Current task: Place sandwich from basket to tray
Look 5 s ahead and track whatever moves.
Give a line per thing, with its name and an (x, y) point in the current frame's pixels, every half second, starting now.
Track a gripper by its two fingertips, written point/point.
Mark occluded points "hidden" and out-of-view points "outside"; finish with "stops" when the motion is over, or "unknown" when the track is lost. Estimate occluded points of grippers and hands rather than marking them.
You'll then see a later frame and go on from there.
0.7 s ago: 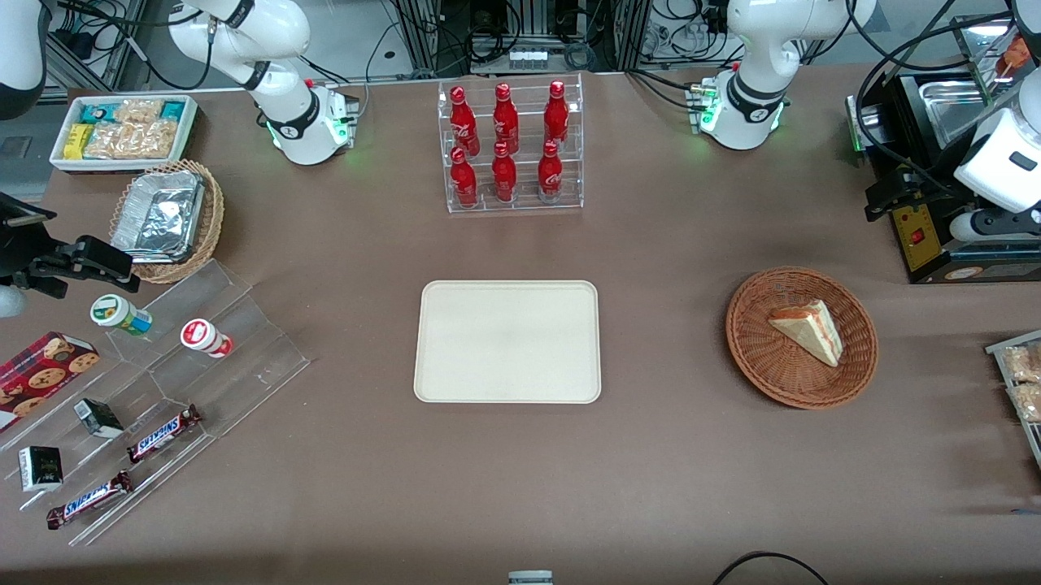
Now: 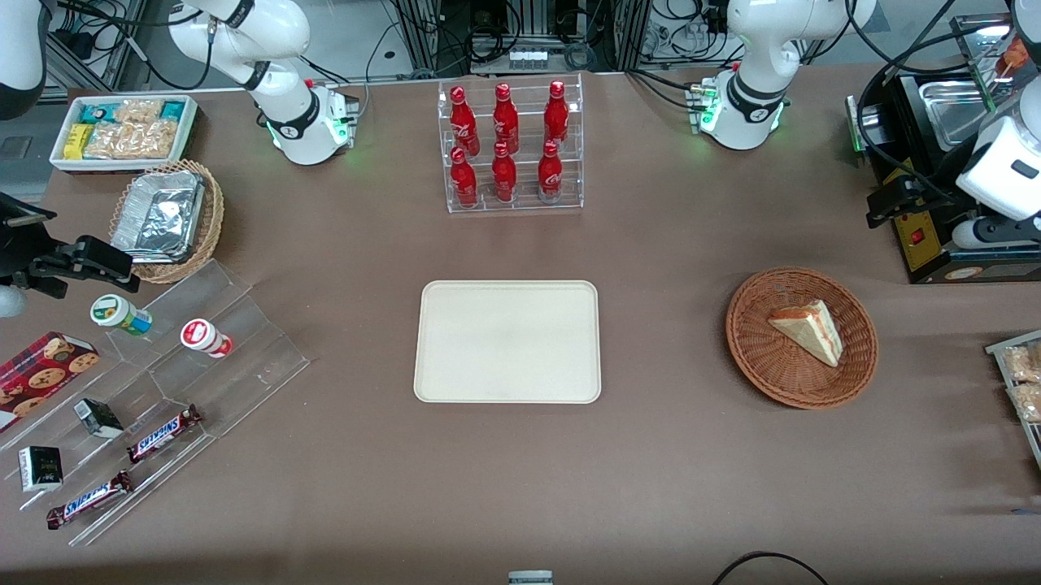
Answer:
wrapped triangular sandwich: (810, 330) (810, 330) (810, 330) (810, 330) (810, 330) (810, 330) (809, 332) (768, 340) (705, 349) (615, 347) (566, 346)
gripper: (873, 222)/(940, 216) (898, 246)/(960, 233) (863, 295)/(914, 274) (830, 322)/(866, 294) (805, 321)/(835, 292) (793, 336)/(818, 310) (797, 329)/(809, 316) (774, 332)/(789, 323) (688, 326)/(705, 322) (596, 327)/(612, 326) (558, 330)/(575, 330)

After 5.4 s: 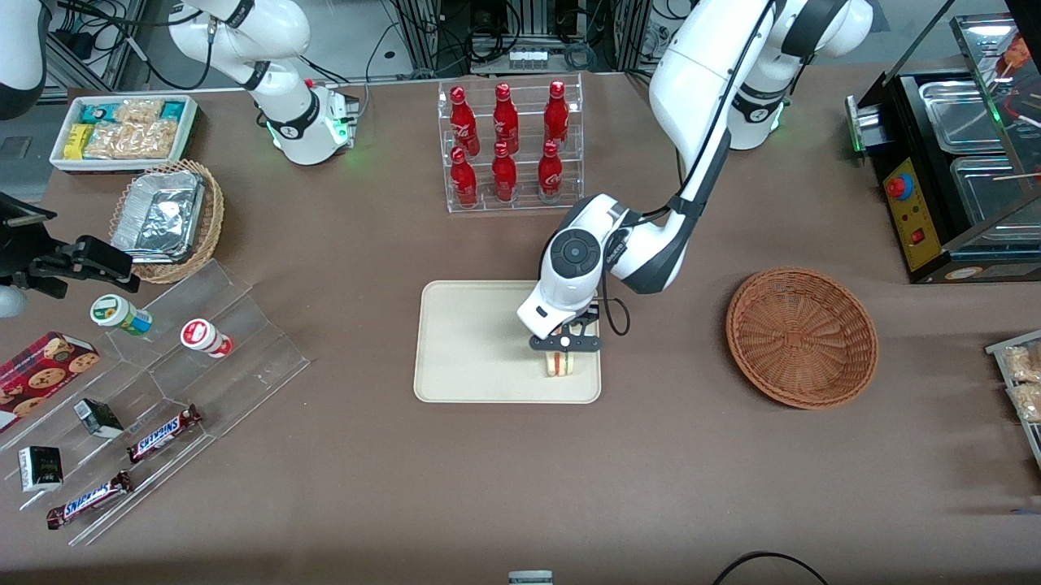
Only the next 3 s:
gripper: (551, 325)/(569, 325) (544, 324)/(575, 324) (571, 324)/(619, 319) (694, 332)/(744, 316) (804, 297)/(859, 283) (857, 246)/(922, 234) (881, 216)/(950, 208)

